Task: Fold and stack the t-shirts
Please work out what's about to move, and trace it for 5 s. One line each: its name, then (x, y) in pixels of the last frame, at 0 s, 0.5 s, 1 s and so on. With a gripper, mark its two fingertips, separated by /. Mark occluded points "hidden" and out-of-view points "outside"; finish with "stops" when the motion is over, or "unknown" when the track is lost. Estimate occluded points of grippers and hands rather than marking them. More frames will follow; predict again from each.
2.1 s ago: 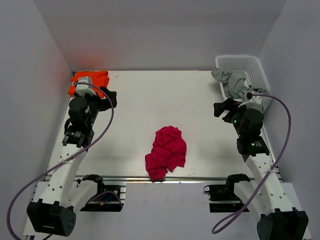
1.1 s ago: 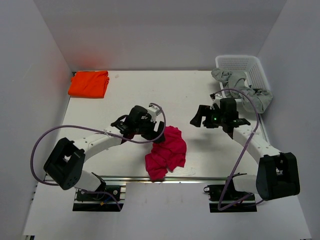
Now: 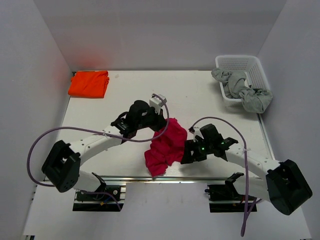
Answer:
crimson t-shirt: (166, 146) (164, 144) (162, 139) (163, 109) (173, 90) (179, 103) (181, 128) (168, 129) (167, 121) stops
robot's left gripper: (168, 123)/(168, 123) (166, 123)/(166, 123) (156, 117)/(156, 117) (130, 80)/(130, 80) (119, 67)/(119, 67) (114, 80)/(114, 80) (147, 87)/(147, 87) (142, 94)/(142, 94) (131, 83)/(145, 84) (134, 117)/(148, 118) (144, 136)/(153, 139)
robot's right gripper: (181, 162)/(189, 160) (173, 152)/(182, 150) (182, 144)/(182, 144) (211, 98)/(211, 98) (252, 59)/(252, 59) (302, 43)/(302, 43) (224, 50)/(224, 50) (197, 72)/(197, 72) (187, 72)/(201, 70) (180, 94)/(193, 94) (177, 124)/(189, 124)

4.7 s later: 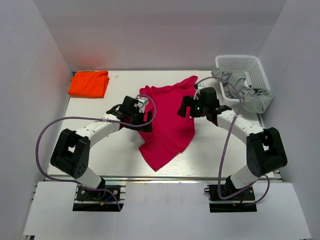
crimson t-shirt: (167, 121) (167, 121) (167, 121) (169, 116) (174, 112) (176, 112) (176, 112) (175, 102) (176, 87) (180, 96) (176, 119)
robot's left gripper: (139, 128)/(152, 130) (144, 138)/(152, 140) (146, 138)/(146, 138) (129, 134)/(129, 134) (129, 136)/(129, 136) (133, 134)/(133, 134) (133, 131)/(133, 131) (127, 110)/(127, 110) (95, 73)/(95, 73) (47, 58)/(47, 58) (40, 76)/(40, 76)
robot's right gripper: (178, 113)/(190, 112) (177, 129)/(189, 128) (174, 146)/(186, 143) (182, 137)/(182, 137) (203, 124)/(214, 125) (196, 143)/(211, 144) (193, 148)/(199, 149) (199, 114)/(199, 114) (248, 52)/(248, 52) (313, 27)/(313, 27) outside

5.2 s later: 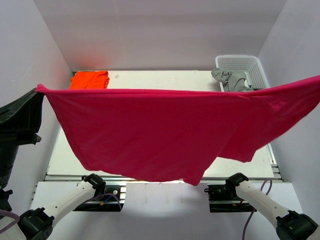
crimson t-shirt: (173, 127) (173, 123) (183, 126) (178, 137) (167, 139) (165, 132) (164, 127) (162, 124) stops
robot's left gripper: (40, 85)/(40, 85) (59, 88)/(59, 88) (59, 92)/(59, 92) (60, 91)/(60, 91) (96, 87)/(96, 87) (106, 94)/(106, 94) (106, 83)/(106, 83) (109, 79)/(116, 77) (110, 82)/(124, 80) (112, 114)/(126, 111) (110, 132)/(124, 127)
robot's right gripper: outside (294, 67)/(294, 67) (319, 79)/(319, 79) (307, 78)/(307, 78) (232, 80)/(232, 80) (218, 81)/(218, 81) (213, 73)/(213, 73) (199, 67)/(201, 67) (186, 80)/(200, 78) (192, 127)/(206, 129) (193, 132)/(206, 136)

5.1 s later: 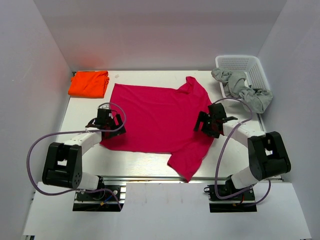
crimson t-shirt: (162, 122) (163, 122) (163, 121) (163, 121) (163, 122) (163, 122) (163, 121) (162, 117) (162, 111) stops
robot's left gripper: (110, 136)/(124, 131) (112, 141)/(125, 135) (101, 143)/(111, 135) (102, 151)/(107, 146) (107, 147)/(107, 147) (105, 148)/(105, 148) (108, 143)/(108, 143) (109, 126)/(109, 126) (108, 114)/(108, 114) (109, 110)/(112, 108) (105, 108)/(118, 99)
robot's right gripper: (195, 130)/(208, 135) (199, 126)/(212, 131) (187, 136)/(202, 135) (191, 157)/(205, 156) (191, 173)/(200, 171) (195, 173)/(195, 173) (190, 160)/(190, 160) (191, 126)/(191, 126) (194, 111)/(194, 111) (190, 98)/(193, 98) (190, 102)/(203, 101)

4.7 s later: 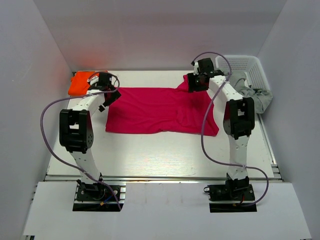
crimson t-shirt: (162, 109) (162, 109) (161, 109) (161, 109) (160, 112) (160, 120) (164, 129) stops
robot's left gripper: (104, 108)/(116, 99) (113, 112)/(126, 105) (117, 124)/(130, 117) (113, 125)/(126, 118) (113, 125)/(126, 119) (111, 136)/(124, 130) (106, 140)/(120, 132) (107, 129)/(121, 121) (107, 125)/(121, 118) (103, 107)/(117, 101) (109, 106)/(116, 103)
robot's right gripper: (189, 92)/(197, 90) (186, 116)/(198, 115) (186, 123)/(198, 124) (199, 117)/(213, 120) (188, 116)/(200, 117) (191, 129)/(201, 134) (192, 140)/(205, 142) (173, 137)/(183, 136) (165, 120)/(176, 119) (181, 93)/(194, 94) (183, 94)/(194, 94)

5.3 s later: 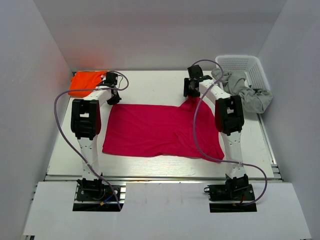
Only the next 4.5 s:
crimson t-shirt: (165, 130) (164, 130) (164, 132) (164, 137) (164, 140) (164, 140) (164, 139) (159, 126) (156, 122) (159, 122)
robot's left gripper: (114, 104)/(114, 104) (114, 104)/(114, 104) (112, 108)/(112, 108) (108, 117)/(108, 117) (106, 131)/(108, 130) (98, 134)/(112, 123) (114, 138)/(127, 131) (122, 146)/(135, 140) (133, 162)/(147, 158) (140, 165)/(154, 162)
robot's right gripper: (186, 96)/(193, 96) (190, 98)/(190, 98) (197, 102)/(197, 102) (202, 122)/(202, 122) (202, 142)/(206, 145) (202, 132)/(216, 139) (188, 134)/(201, 140) (173, 103)/(184, 107) (169, 92)/(179, 94) (169, 92)/(180, 93)

